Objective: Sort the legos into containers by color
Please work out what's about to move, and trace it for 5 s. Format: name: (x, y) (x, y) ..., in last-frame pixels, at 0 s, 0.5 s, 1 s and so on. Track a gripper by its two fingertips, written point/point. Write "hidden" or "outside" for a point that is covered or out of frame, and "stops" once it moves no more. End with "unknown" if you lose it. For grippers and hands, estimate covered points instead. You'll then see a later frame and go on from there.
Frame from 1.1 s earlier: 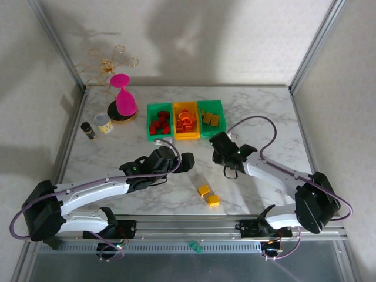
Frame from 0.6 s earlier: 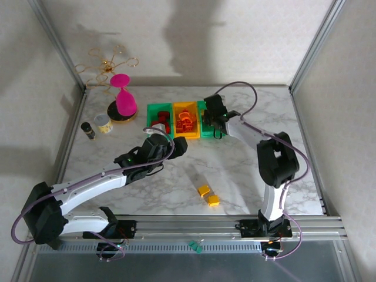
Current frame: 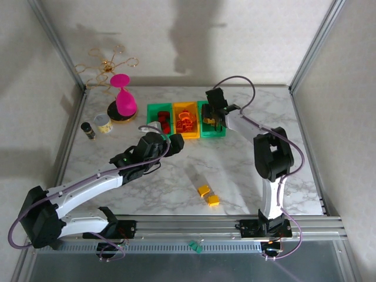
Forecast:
yellow lego brick: (204, 190) (204, 190) hidden hidden hidden hidden hidden hidden hidden (213, 111) (213, 111)
robot's left gripper: (160, 142)/(179, 137) (158, 154)/(177, 150) (158, 166)/(177, 163) (156, 168)/(175, 164) (155, 168)/(174, 164) (157, 156)/(177, 152) (156, 144)/(176, 138) (157, 143)/(177, 138) (158, 152)/(177, 149) (158, 166)/(177, 164) (156, 174)/(175, 171)
robot's right gripper: (206, 111)/(218, 111) (200, 146)/(215, 143) (195, 184)/(212, 177) (198, 191)/(209, 186) (198, 185)/(206, 182) (206, 140)/(215, 140) (208, 110)/(217, 111) (207, 110)/(219, 110) (208, 134)/(224, 133) (208, 177)/(225, 175) (204, 197)/(219, 195)

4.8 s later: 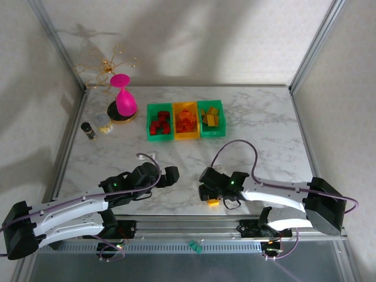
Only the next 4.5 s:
yellow lego brick: (213, 200) (213, 200) hidden hidden hidden hidden hidden (205, 110) stops
robot's left gripper: (157, 172)/(176, 170) (157, 174)/(175, 172) (156, 174)/(175, 171) (157, 159)/(176, 155) (151, 142)/(170, 136) (146, 136)/(165, 128) (143, 134)/(161, 125) (94, 139)/(112, 125) (91, 147)/(109, 136) (101, 140)/(121, 132)
robot's right gripper: (204, 193)/(222, 190) (205, 199)/(218, 197) (204, 193)/(213, 192) (205, 156)/(213, 156) (208, 115)/(216, 115) (205, 103)/(214, 103) (204, 99)/(221, 99) (260, 117)/(279, 126) (262, 133)/(281, 141) (253, 135)/(273, 138)

